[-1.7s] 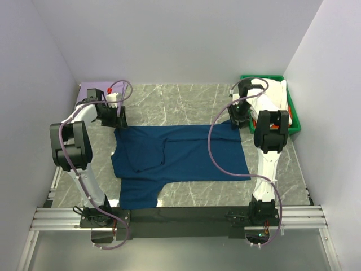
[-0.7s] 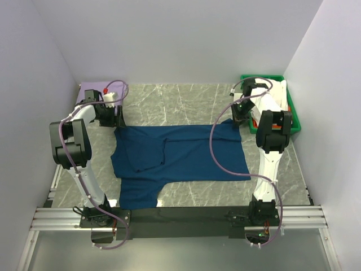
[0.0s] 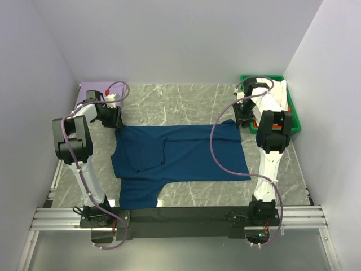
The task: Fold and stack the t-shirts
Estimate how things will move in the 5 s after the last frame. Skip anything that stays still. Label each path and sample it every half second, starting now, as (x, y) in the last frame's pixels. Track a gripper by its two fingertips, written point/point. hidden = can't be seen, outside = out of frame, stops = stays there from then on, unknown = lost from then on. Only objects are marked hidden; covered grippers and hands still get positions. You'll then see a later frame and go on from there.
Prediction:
dark blue t-shirt: (174, 158) (174, 158) (174, 158) (172, 158) (171, 155) (170, 149) (170, 149) (170, 147) stops
robot's left gripper: (119, 127)/(124, 127) (121, 128)/(123, 128) (121, 128)/(122, 128) (117, 127)/(117, 127) (115, 122)/(115, 122) (113, 117)/(116, 117) (111, 121)/(115, 121) (119, 135)/(122, 134) (117, 132)/(123, 135) (120, 163)/(124, 170) (122, 164)/(125, 171)
robot's right gripper: (237, 127)/(242, 127) (236, 130)/(238, 130) (237, 129)/(239, 129) (236, 129)/(236, 129) (232, 118)/(232, 118) (232, 116)/(238, 116) (230, 122)/(234, 122) (225, 134)/(227, 134) (232, 142)/(237, 139) (235, 163)/(237, 158) (237, 166)/(239, 161)

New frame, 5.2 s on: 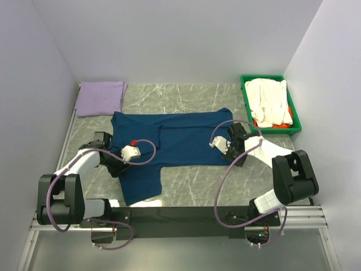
dark blue t-shirt: (171, 146) (170, 147) (170, 149) (171, 142) (171, 138) (171, 138) (171, 138) (171, 138) (171, 138) (172, 139) (174, 143)
robot's left gripper: (122, 166)/(125, 174) (121, 172)/(121, 172) (119, 167)/(119, 167) (121, 147)/(121, 147) (124, 136)/(124, 136) (118, 135)/(124, 141) (125, 152)/(129, 159) (107, 151)/(114, 155) (109, 152)/(116, 155) (110, 155)/(110, 155) (107, 157)/(107, 157)
robot's right gripper: (237, 165)/(239, 161) (240, 164)/(240, 164) (245, 161)/(245, 161) (240, 141)/(240, 141) (235, 131)/(235, 131) (236, 131)/(238, 128) (236, 144)/(238, 142) (241, 142)/(246, 141) (236, 146)/(240, 145) (242, 147)/(242, 147) (246, 153)/(246, 153)

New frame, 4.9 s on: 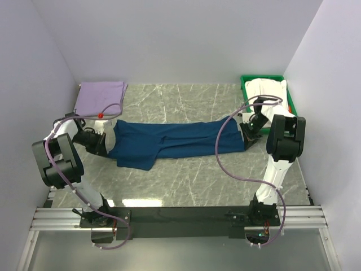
robot's left gripper: (107, 156)/(107, 156) (104, 151)/(109, 155) (134, 165)/(136, 171) (139, 170)/(140, 174) (143, 148)/(143, 148) (141, 168)/(142, 175) (144, 168)/(145, 174) (144, 169)/(144, 169) (144, 134)/(144, 134) (142, 115)/(144, 119) (131, 121)/(137, 126)
robot's right gripper: (246, 149)/(246, 149) (244, 153)/(250, 151) (246, 143)/(252, 141) (247, 142)/(252, 141) (246, 139)/(251, 138) (245, 140)/(250, 139) (245, 141)/(250, 140) (245, 141)/(250, 140) (244, 138)/(249, 137) (243, 138)/(248, 137) (231, 134)/(235, 133)

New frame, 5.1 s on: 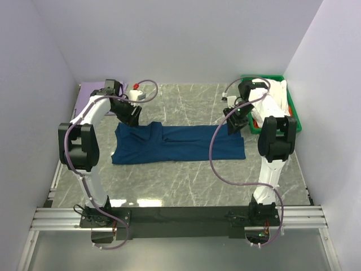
dark blue t-shirt: (178, 143) (178, 143) (178, 143) (178, 143) (178, 143) (178, 143) (178, 143) (183, 150) (190, 144) (191, 141) (190, 144)
robot's left gripper: (133, 121)/(139, 127) (147, 130)/(152, 134) (145, 132)/(150, 137) (147, 136)/(151, 140) (144, 135)/(145, 136) (140, 137)/(140, 137) (131, 147)/(135, 153) (138, 147)/(140, 148) (151, 127)/(153, 128) (151, 109)/(155, 111) (160, 119)/(164, 120)
robot's right gripper: (229, 134)/(233, 133) (224, 135)/(227, 134) (225, 136)/(229, 135) (226, 137)/(229, 136) (226, 137)/(229, 136) (227, 140)/(230, 139) (227, 138)/(230, 137) (232, 149)/(233, 149) (238, 170)/(239, 170) (230, 155)/(232, 154) (225, 174)/(225, 174)

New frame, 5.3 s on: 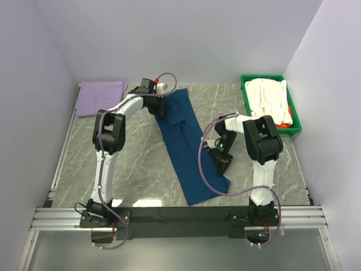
dark blue t-shirt: (190, 147) (174, 136) (173, 137) (173, 137) (173, 137) (173, 137) (172, 135) (172, 129) (171, 123) (171, 119) (171, 117)
robot's left gripper: (163, 116)/(166, 117) (156, 101)/(164, 103) (140, 97)/(150, 106) (153, 174)/(152, 187) (160, 183)/(157, 194) (161, 183)/(159, 189) (160, 186)/(160, 186) (158, 162)/(158, 162) (159, 144)/(159, 144) (156, 126)/(156, 126) (155, 119)/(155, 119)
robot's right gripper: (219, 176)/(220, 176) (195, 167)/(197, 167) (203, 176)/(207, 173) (203, 183)/(203, 171) (198, 188)/(195, 176) (195, 187)/(191, 177) (195, 185)/(195, 185) (194, 164)/(194, 164) (194, 143)/(194, 143) (188, 123)/(188, 123) (186, 116)/(186, 115)

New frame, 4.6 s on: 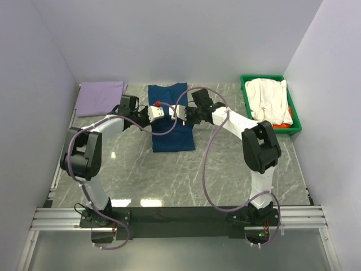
dark blue t-shirt: (171, 118) (171, 117) (171, 117) (171, 117) (171, 117) (171, 123) (171, 126) (171, 126) (171, 126) (171, 129) (174, 140)
robot's left gripper: (155, 123)/(155, 123) (154, 117)/(155, 120) (145, 116)/(149, 125) (156, 140)/(159, 150) (159, 146)/(160, 151) (157, 157)/(157, 157) (157, 160)/(157, 160) (157, 160)/(157, 161) (158, 161)/(158, 161) (158, 160)/(158, 160) (155, 170)/(155, 170)
robot's right gripper: (187, 119)/(187, 119) (186, 115)/(186, 108) (194, 109)/(197, 102) (190, 137)/(193, 135) (189, 141)/(190, 141) (195, 153)/(197, 152) (199, 160)/(201, 152) (196, 162)/(195, 154) (192, 162)/(190, 155) (192, 159)/(192, 159) (196, 166)/(196, 166)

